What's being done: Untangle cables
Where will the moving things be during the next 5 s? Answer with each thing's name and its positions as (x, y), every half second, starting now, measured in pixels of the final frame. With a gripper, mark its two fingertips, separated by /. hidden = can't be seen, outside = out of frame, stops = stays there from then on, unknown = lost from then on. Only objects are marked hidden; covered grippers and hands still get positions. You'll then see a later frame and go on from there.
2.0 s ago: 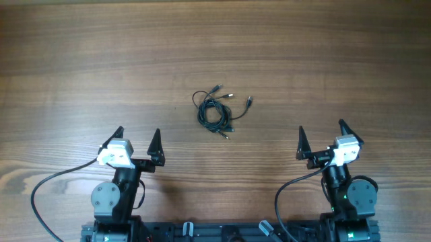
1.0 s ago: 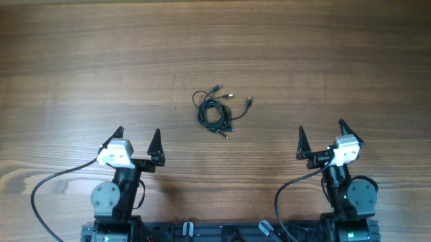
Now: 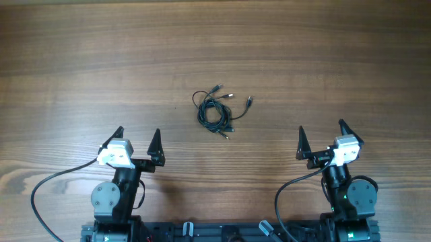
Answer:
black USB cable: (219, 114) (219, 114) (219, 114) (219, 114) (219, 114) (219, 114) (240, 118) (256, 120) (251, 116) (245, 118) (251, 114)
black USB cable: (214, 112) (214, 112) (214, 112) (214, 112) (214, 112) (214, 112) (237, 116) (253, 118) (242, 114) (239, 117) (246, 112)
thin black cable: (212, 111) (212, 111) (212, 111) (212, 111) (212, 111) (212, 111) (235, 113) (251, 113) (240, 108) (236, 111) (245, 104)
robot's left gripper: (123, 128)/(157, 130) (123, 127)/(157, 130) (123, 127)/(156, 127) (126, 105)/(159, 99) (147, 80)/(178, 77) (198, 110)/(211, 114) (232, 107)/(232, 107) (248, 115)/(248, 115) (221, 96)/(221, 96) (237, 93)/(237, 93) (242, 93)/(242, 93)
robot's right gripper: (301, 127)/(338, 121) (301, 127)/(338, 121) (301, 128)/(337, 122) (299, 118)/(335, 113) (288, 111)/(320, 108) (287, 109)/(316, 107) (275, 116)/(296, 121) (266, 125)/(269, 127) (271, 124)/(274, 125) (259, 121)/(271, 123) (263, 121)/(270, 124)

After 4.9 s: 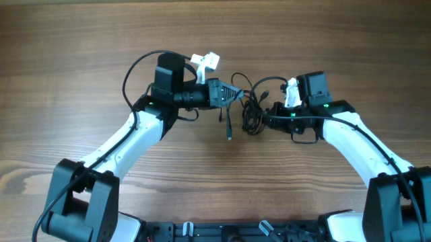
black USB cable: (251, 115) (251, 110) (249, 109) (247, 109) (247, 105) (247, 100) (246, 103) (256, 114) (255, 105) (244, 110) (242, 110)
black USB cable: (246, 113) (248, 108) (246, 108) (245, 109) (245, 105) (245, 101) (244, 103) (248, 112) (237, 103) (235, 108) (236, 108)
thin black cable: (245, 105) (246, 100) (243, 108) (239, 118) (236, 116) (234, 112) (230, 114) (246, 125) (234, 106) (233, 101) (233, 101)
robot's left gripper: (243, 94)/(243, 94) (244, 86)/(244, 86) (202, 89)/(203, 89) (219, 105)/(229, 101) (241, 98)/(247, 98) (234, 90)/(235, 90) (247, 92)/(248, 92) (246, 95)/(246, 95) (186, 86)/(186, 86) (206, 99)/(221, 99) (203, 108)/(220, 109)
robot's right gripper: (263, 120)/(268, 122) (255, 116)/(262, 119) (278, 122)/(278, 122) (257, 99)/(257, 99) (252, 104)/(253, 104) (284, 109)/(296, 112) (255, 100)/(263, 100) (269, 110)/(269, 110) (305, 107)/(307, 108) (281, 105)/(296, 108) (251, 95)/(262, 103)

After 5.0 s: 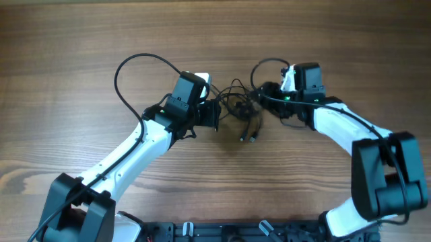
black USB cable: (242, 110) (241, 113) (251, 104) (257, 91) (243, 66) (246, 69) (293, 80) (298, 88) (281, 97) (274, 101) (274, 101)
black USB cable: (236, 108) (236, 110) (246, 106) (253, 95) (236, 69) (229, 70) (276, 79) (283, 87) (266, 97) (259, 101) (259, 101)
thin black cable: (233, 101) (232, 106) (243, 110) (247, 98) (219, 84) (197, 75) (212, 80) (203, 88) (226, 85) (236, 83) (236, 83)
robot's left gripper: (203, 108)/(220, 109) (203, 108)/(220, 110) (214, 97)/(235, 100) (241, 92)/(255, 98) (224, 69)/(240, 71) (153, 76)/(153, 76) (120, 76)/(120, 76) (54, 95)/(54, 95) (165, 88)/(183, 83) (196, 109)/(214, 108) (195, 113)/(212, 111)
robot's right gripper: (251, 95)/(262, 103) (243, 101)/(243, 101) (251, 66)/(251, 66) (245, 72)/(245, 72) (235, 86)/(235, 86) (300, 60)/(300, 60) (365, 84)/(366, 84) (363, 86)/(364, 86) (311, 78)/(322, 78) (260, 91)/(268, 92) (263, 83)/(270, 88)

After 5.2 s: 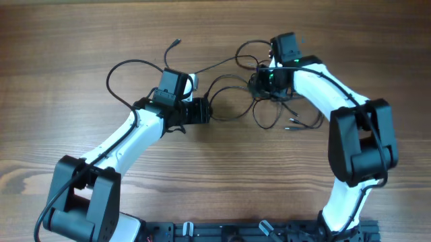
black USB cable: (274, 101) (269, 101) (264, 101) (256, 101) (253, 102) (250, 102) (228, 101) (257, 111) (290, 115) (296, 112) (300, 110)
black USB cable: (259, 101) (253, 103) (247, 105) (244, 113) (245, 117) (246, 121) (215, 115) (210, 109) (222, 109) (224, 111) (228, 112)
thin black cable: (236, 83) (234, 86) (233, 89) (233, 97) (235, 106) (236, 116) (205, 115) (206, 124) (222, 131) (224, 132) (228, 135)
robot's left gripper: (195, 113)/(212, 112) (195, 114)/(212, 113) (195, 114)/(212, 113) (220, 99)/(223, 99) (213, 101)/(231, 99) (214, 115)/(233, 112) (204, 111)/(218, 111) (124, 125)/(136, 118) (173, 118)/(194, 113) (194, 103)/(219, 101) (205, 104)/(228, 103)
robot's right gripper: (253, 85)/(261, 89) (255, 79)/(266, 77) (242, 92)/(242, 91) (232, 69)/(233, 69) (227, 53)/(227, 53) (233, 44)/(234, 44) (229, 42)/(229, 42) (367, 71)/(367, 71) (337, 75)/(356, 89) (249, 111)/(266, 122) (256, 108)/(256, 108)

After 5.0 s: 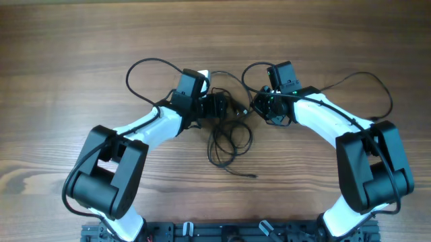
black USB cable: (300, 110) (259, 95) (309, 102) (348, 114) (337, 109) (348, 100) (389, 102) hidden hidden (389, 101) (389, 110)
black USB cable: (228, 112) (224, 104) (210, 103) (211, 110) stops
thin black cable: (228, 135) (232, 129) (209, 116) (210, 125) (207, 123) stops
robot's left gripper: (205, 104)/(228, 103) (206, 117)/(206, 117) (151, 119)/(151, 119) (150, 119)/(150, 119) (85, 89)/(85, 89) (168, 99)/(168, 99) (169, 102)/(169, 102) (168, 105)/(168, 105) stops
robot's right gripper: (256, 108)/(256, 108) (273, 62)/(273, 62) (415, 89)/(415, 89) outside outside (424, 26)/(424, 26) outside outside outside (397, 53)/(416, 81) (401, 55)/outside

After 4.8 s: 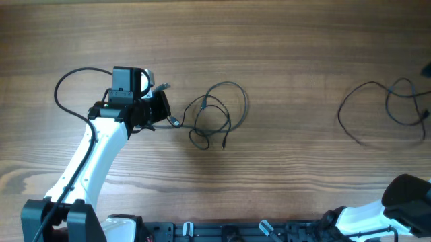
black USB cable: (387, 108) (391, 114) (397, 119) (399, 120) (389, 121) stops
black USB cable: (209, 112) (211, 112) (205, 113) (203, 113) (215, 77) (259, 68) (281, 83) (249, 78) (261, 83) (256, 84) (250, 84)
thin black cable: (204, 121) (205, 122) (200, 123) (199, 123) (207, 96) (224, 91) (270, 112) (260, 119) (261, 114) (256, 117) (250, 120)
robot's left gripper: (169, 108)/(169, 108) (180, 112)/(180, 112) (141, 117)/(141, 117) (143, 117)/(143, 117) (143, 117)/(143, 117) (139, 118)/(139, 118) (130, 123)/(153, 104) (187, 95)/(213, 92) (216, 91)/(231, 95) (230, 86)/(241, 86) (237, 94)/(245, 90)
robot's right gripper: (424, 73)/outside (299, 65)/(329, 68) (199, 115)/(225, 114) (199, 110)/(204, 111) (247, 76)/(247, 76) (342, 23)/(342, 23) (319, 25)/(319, 25) outside outside outside outside

